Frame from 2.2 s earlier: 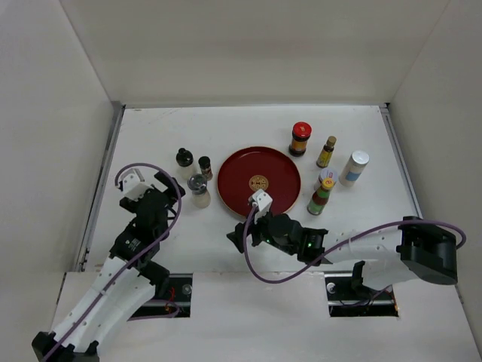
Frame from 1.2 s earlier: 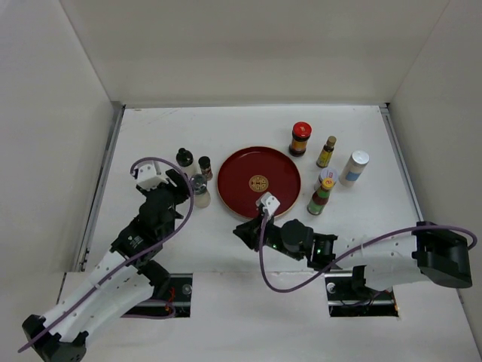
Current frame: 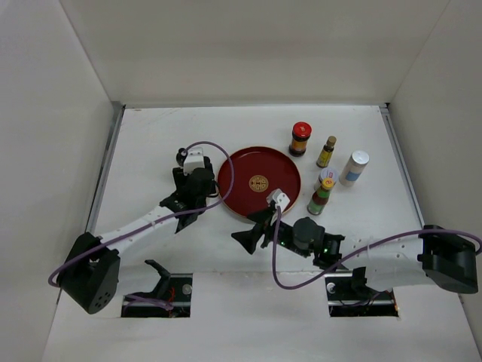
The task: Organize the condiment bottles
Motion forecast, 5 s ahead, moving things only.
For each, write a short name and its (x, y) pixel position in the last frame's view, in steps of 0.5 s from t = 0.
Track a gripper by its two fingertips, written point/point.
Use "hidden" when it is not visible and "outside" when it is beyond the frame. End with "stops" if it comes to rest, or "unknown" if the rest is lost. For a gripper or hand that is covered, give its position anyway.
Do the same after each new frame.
small dark spice bottle: (206, 168) (206, 168) (206, 168) (206, 168) (206, 168) hidden hidden hidden hidden hidden (233, 167)
robot's left gripper: (188, 180)/(205, 178) (208, 145)/(226, 144) (235, 147)/(251, 148) (236, 142)/(255, 143) (204, 135)/(225, 132) (194, 163)/(210, 160) (198, 162)/(211, 160) (203, 151)/(213, 149) (226, 157)/(236, 156) (223, 161)/(241, 161) (192, 152)/(213, 146)
robot's right gripper: (231, 233)/(245, 216) (249, 217)/(252, 214) (264, 202)/(269, 199) stops

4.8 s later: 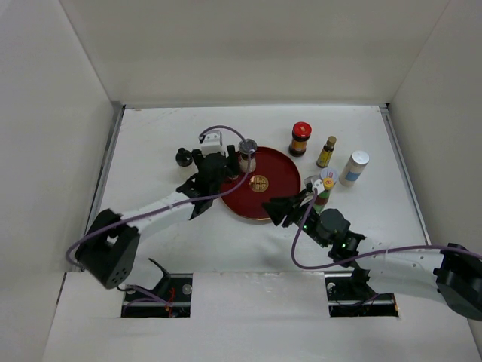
white bottle with black cap: (186, 164) hidden hidden hidden (222, 178) (231, 184) stops
dark sauce jar with red lid: (300, 139) (300, 139) (300, 139) (300, 139) (300, 139) (300, 139) (300, 139) (300, 139) (300, 139) (300, 139) (283, 143)
robot's left gripper: (212, 159)/(233, 157) (176, 161)/(198, 154) (175, 158)/(192, 153) (177, 158)/(192, 154) (215, 170)/(231, 169) (223, 176)/(239, 175) (202, 172)/(228, 168) (174, 185)/(196, 173) (180, 185)/(201, 173) stops
robot's right gripper: (262, 202)/(269, 198) (257, 206)/(271, 197) (256, 208)/(270, 199) (256, 207)/(270, 198) (261, 202)/(271, 195) (265, 199)/(276, 193) (266, 158)/(288, 157) (291, 122)/(316, 126) (291, 131)/(315, 133) (291, 135)/(309, 136) (279, 135)/(297, 134)

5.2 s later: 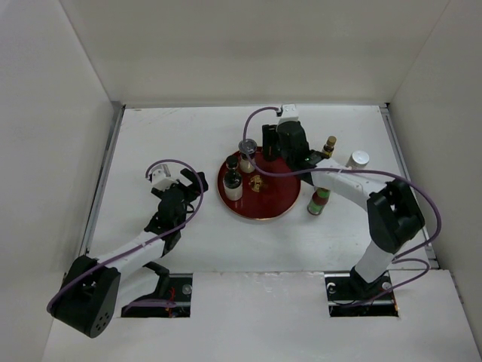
green-label sauce bottle with yellow cap: (320, 197) (320, 197) (320, 197) (319, 197) (311, 191) (283, 179) (256, 172) stops
robot's right gripper: (265, 140)/(284, 138) (260, 148)/(280, 146) (294, 137)/(321, 139) (317, 171)/(341, 177) (320, 176)/(329, 178) (273, 152)/(283, 152) (248, 154)/(257, 152) (242, 145)/(265, 142) (315, 160)/(340, 169) (318, 177)/(337, 185) (308, 172)/(326, 177)

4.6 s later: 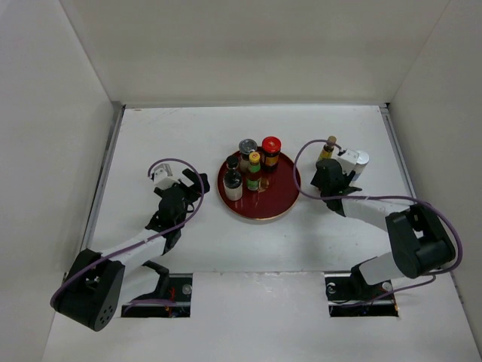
slim yellow-label bottle: (326, 152) (326, 152) (326, 152) hidden (326, 152) (325, 151) (315, 146) (292, 157) (274, 169) stops
robot's right gripper: (320, 176)/(336, 183) (296, 174)/(314, 177) (256, 196)/(274, 194) (257, 176)/(281, 175) (320, 130)/(342, 139) (321, 137)/(335, 142) (321, 135)/(329, 137) (283, 147)/(292, 148) (270, 160)/(279, 160) (300, 135)/(326, 142) (346, 149)/(370, 160)

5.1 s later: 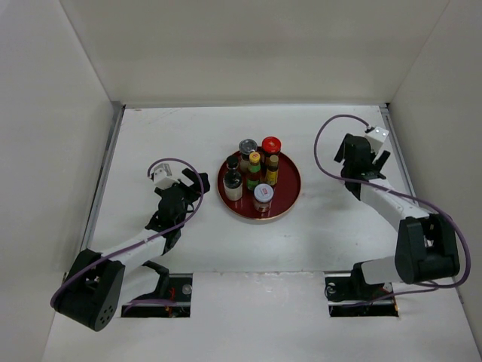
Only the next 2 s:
white canister with blue label: hidden (336, 161) (293, 173) (288, 179) (288, 179)
robot's right gripper: (349, 153)/(372, 164) (335, 149)/(352, 156) (289, 164)/(306, 164) (280, 169)/(305, 169) (332, 159)/(351, 173)

